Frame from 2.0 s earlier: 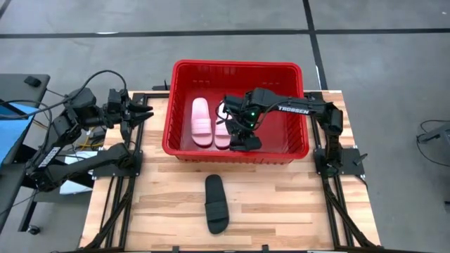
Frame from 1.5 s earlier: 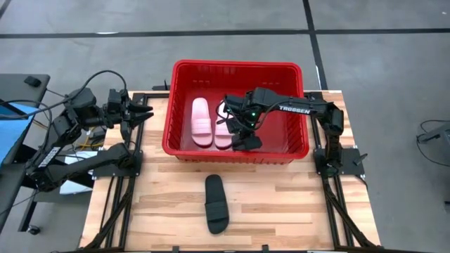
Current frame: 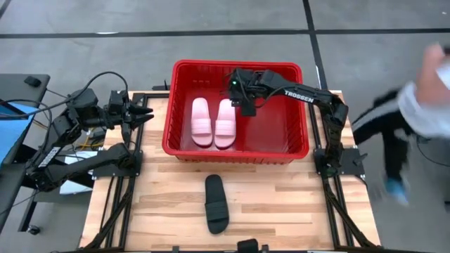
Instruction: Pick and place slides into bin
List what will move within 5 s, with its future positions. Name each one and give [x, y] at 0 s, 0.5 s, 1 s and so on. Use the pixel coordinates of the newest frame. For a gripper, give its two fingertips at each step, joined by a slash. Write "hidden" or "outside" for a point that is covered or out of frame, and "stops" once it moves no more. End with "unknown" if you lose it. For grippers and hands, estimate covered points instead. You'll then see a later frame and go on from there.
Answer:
robot's right gripper: [241, 95]/[241, 95] [244, 92]/[244, 92] [247, 113]/[247, 113] [247, 119]/[247, 119] [249, 123]/[249, 123] [248, 126]/[248, 123] [251, 123]/[250, 119] [249, 105]/[249, 100] [244, 130]/[245, 124] [243, 173]/[244, 166] [228, 205]/[227, 199]

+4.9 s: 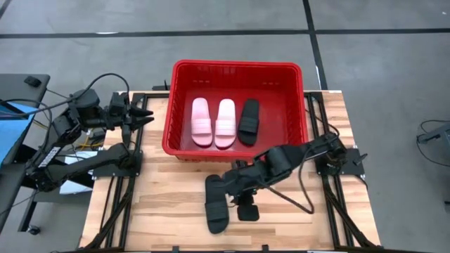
black slide sandal: [217, 204] [217, 204] [217, 204] [216, 204] [215, 205] [217, 204] [221, 203] [235, 189] [252, 137] [257, 95] [262, 87]
robot's right gripper: [231, 202]/[230, 195] [225, 201]/[223, 195] [217, 204]/[216, 198] [219, 213]/[216, 203] [219, 213]/[216, 203] [221, 209]/[221, 209] [228, 214]/[228, 214] [240, 208]/[240, 208] [252, 152]/[252, 152] [259, 105]/[259, 105] [266, 89]/[266, 89]

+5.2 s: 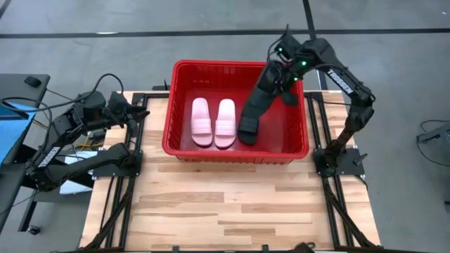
black slide sandal: [264, 90] [274, 110] [276, 123] [275, 127] [274, 127] [273, 128] stops
robot's left gripper: [147, 108]/[150, 112] [146, 107]/[149, 110] [146, 105]/[149, 109] [146, 105]/[149, 109] [146, 105]/[149, 109] [146, 105]/[149, 109] [146, 106]/[150, 110] [147, 106]/[150, 110] [146, 102]/[149, 106] [134, 94]/[137, 99] [84, 106]/[87, 112]
robot's right gripper: [268, 97]/[268, 97] [276, 117]/[276, 117] [277, 127]/[277, 127] [277, 129]/[277, 129] [275, 126]/[275, 126] [274, 127]/[274, 126] [272, 130]/[272, 125] [269, 114]/[270, 108] [267, 77]/[271, 70] [265, 61]/[270, 51] [247, 94]/[250, 82]

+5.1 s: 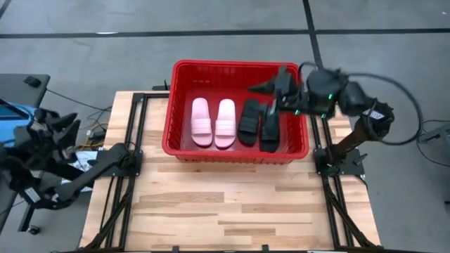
robot's left gripper: [78, 112]/[81, 118] [110, 124]/[112, 130] [114, 105]/[118, 109] [136, 154]/[134, 160] [113, 121]/[115, 127] [120, 119]/[122, 125] [153, 142]/[152, 147] [160, 151]/[156, 156] [167, 164]/[164, 168] [169, 160]/[167, 165] [167, 155]/[164, 159]
robot's right gripper: [242, 102]/[245, 89] [225, 144]/[229, 131] [254, 152]/[256, 138] [254, 156]/[256, 143] [257, 156]/[259, 142] [259, 154]/[260, 142] [270, 159]/[270, 147] [281, 162]/[280, 149] [281, 159]/[281, 147] [287, 174]/[283, 162] [319, 192]/[309, 183]

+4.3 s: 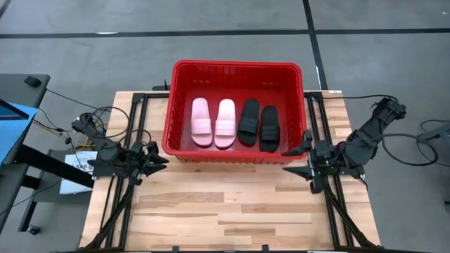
robot's left gripper: [169, 163]/[167, 167] [167, 156]/[165, 160] [165, 152]/[163, 157] [168, 156]/[167, 161] [168, 156]/[166, 161] [169, 157]/[167, 162] [171, 160]/[170, 165] stops
robot's right gripper: [282, 167]/[281, 155] [315, 192]/[305, 181] [320, 194]/[310, 185] [312, 191]/[304, 183] [317, 200]/[307, 192] [314, 204]/[306, 197] stops

